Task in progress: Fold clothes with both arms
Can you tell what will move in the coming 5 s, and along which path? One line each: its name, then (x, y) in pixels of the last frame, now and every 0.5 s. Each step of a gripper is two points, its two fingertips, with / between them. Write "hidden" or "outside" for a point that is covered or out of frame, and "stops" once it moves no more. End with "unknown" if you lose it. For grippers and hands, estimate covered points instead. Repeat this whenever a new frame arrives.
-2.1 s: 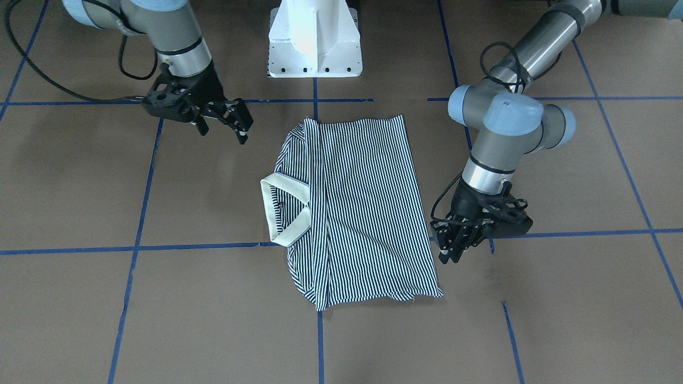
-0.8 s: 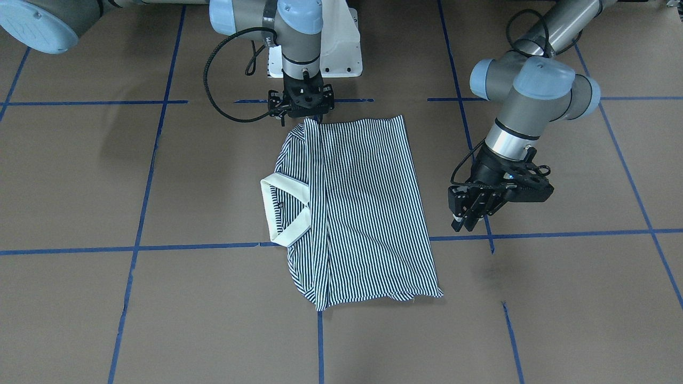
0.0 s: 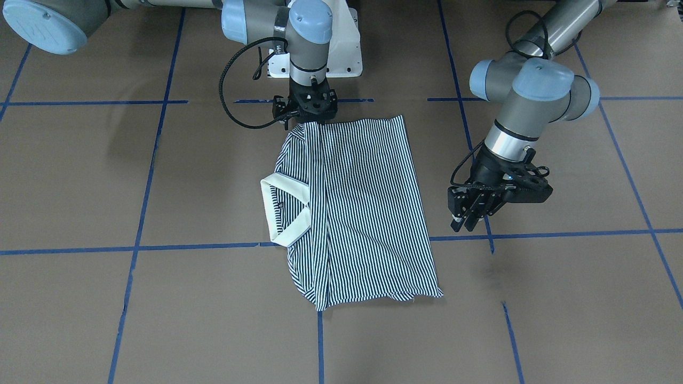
robot's right gripper: (322, 123)/(288, 128) (319, 125)/(286, 130) (305, 135)/(272, 140) (267, 141)/(232, 147) (284, 140)/(249, 147) (316, 150)/(281, 157) (319, 157)/(285, 163) (314, 163)/(280, 169) (304, 168)/(269, 173) (269, 169)/(234, 175) (291, 169)/(255, 176)

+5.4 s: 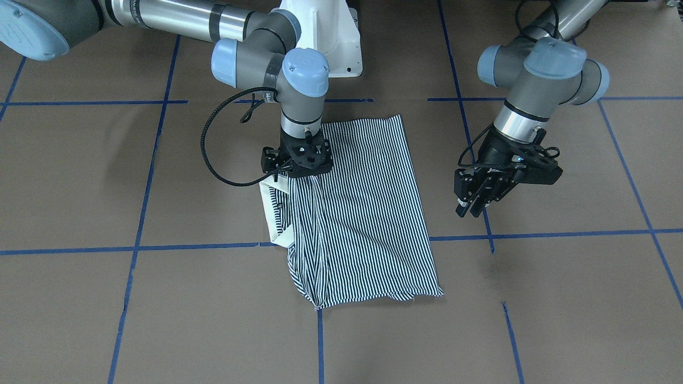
robot's right gripper: (313, 173)/(277, 179) (328, 167)/(295, 172) (329, 173)/(307, 176) (323, 178)/(315, 179) (318, 180)/(318, 180) (297, 181)/(297, 181) (291, 181)/(291, 182) (309, 170)/(279, 176) (310, 148)/(278, 146) (305, 145)/(287, 141) (301, 144)/(281, 138)

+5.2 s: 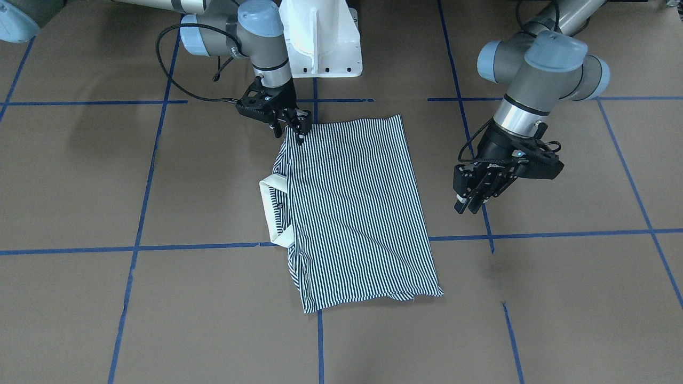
striped shirt with white collar: (351, 213) (351, 213) (351, 213) (350, 211) (347, 206) (344, 202) (343, 199) stops
robot's left gripper: (470, 214)/(457, 214) (470, 214)/(457, 214) (470, 214)/(457, 213) (472, 213)/(458, 213) (469, 209)/(456, 209) (432, 171)/(419, 171) (398, 126)/(386, 129) (392, 106)/(380, 110) (394, 104)/(382, 109) stops
robot's right gripper: (301, 143)/(281, 137) (299, 142)/(285, 137) (300, 140)/(288, 136) (296, 137)/(293, 136) (295, 134)/(293, 134) (292, 121)/(291, 120) (288, 112)/(287, 112) stops

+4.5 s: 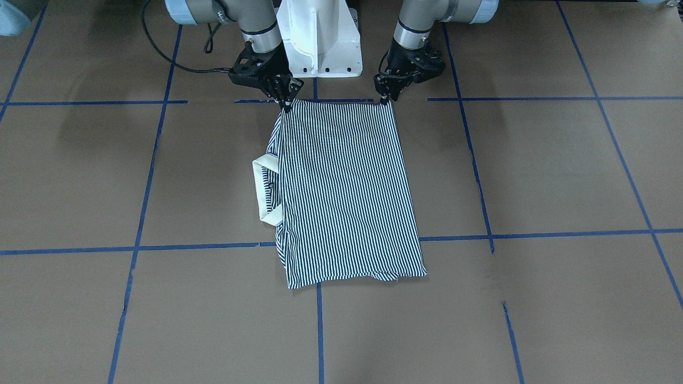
striped shirt with white collar: (340, 195) (340, 195) (339, 193) (336, 186) (332, 177) (330, 173) (333, 188) (336, 202) (337, 208) stops
robot's left gripper: (393, 103)/(382, 106) (393, 103)/(383, 106) (389, 104)/(386, 105) (381, 99)/(381, 99) (378, 70)/(378, 70) (387, 91)/(387, 91) (399, 126)/(399, 126) (405, 162)/(405, 162) (419, 221)/(418, 221) (433, 237)/(422, 239) (420, 227)/(417, 228)
robot's right gripper: (288, 111)/(287, 111) (288, 112)/(287, 111) (288, 112)/(286, 112) (287, 111)/(286, 111) (276, 89)/(274, 89) (275, 108)/(273, 107) (283, 146)/(281, 146) (291, 190)/(290, 189) (306, 248)/(295, 240) (303, 287)/(270, 264) (276, 266)/(242, 246)

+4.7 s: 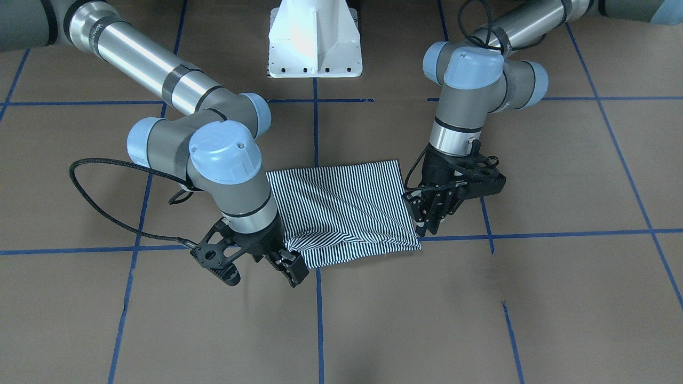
robot's left gripper: (430, 235)/(419, 237) (424, 221)/(424, 221) (541, 230)/(540, 229) outside/(680, 209) outside outside outside outside outside outside outside
robot's right gripper: (295, 283)/(262, 260) (258, 263)/(225, 245) (120, 263)/(82, 253) outside outside outside outside outside outside outside outside

